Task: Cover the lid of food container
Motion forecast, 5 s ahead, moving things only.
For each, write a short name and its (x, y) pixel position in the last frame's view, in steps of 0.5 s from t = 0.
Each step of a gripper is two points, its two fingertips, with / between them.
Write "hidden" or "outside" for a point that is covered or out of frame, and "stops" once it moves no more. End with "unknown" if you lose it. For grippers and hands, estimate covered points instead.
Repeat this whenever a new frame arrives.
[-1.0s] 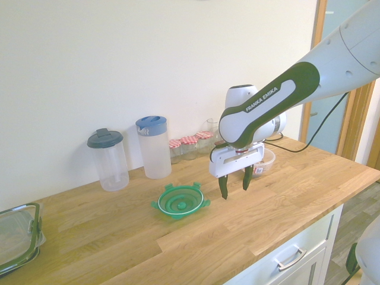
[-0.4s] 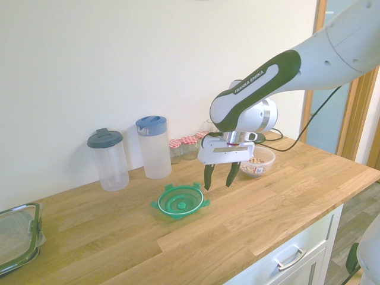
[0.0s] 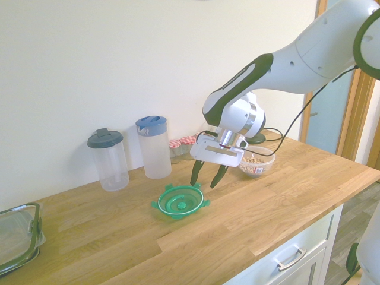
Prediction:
green plastic container lid: (180, 201) (180, 201) (179, 201) (179, 201) (179, 202) (181, 200) (187, 190) (215, 145) (244, 124) (264, 120) (274, 118)
robot gripper: (192, 185)/(211, 188) (178, 192)/(200, 193) (172, 191)/(198, 195) (177, 194)/(198, 196) (184, 199)/(198, 199) (191, 200)/(199, 199) (196, 188)/(203, 186) (222, 138)/(227, 136) (249, 114)/(252, 111) (263, 110)/(265, 107) (270, 112)/(273, 108)

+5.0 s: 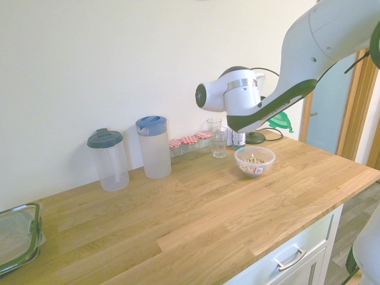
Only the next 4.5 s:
green plastic container lid: (274, 118) (269, 130) (266, 135) (262, 138) (258, 141) (259, 144) (256, 148) (253, 151) (252, 153) (252, 154)
robot gripper: (270, 112)/(273, 108) (266, 127)/(268, 123) (264, 132)/(265, 128) (259, 135)/(261, 131) (255, 138)/(257, 134) (256, 142)/(258, 138) (253, 147)/(255, 140) (248, 156)/(252, 138) (230, 155)/(239, 138) (212, 154)/(227, 138)

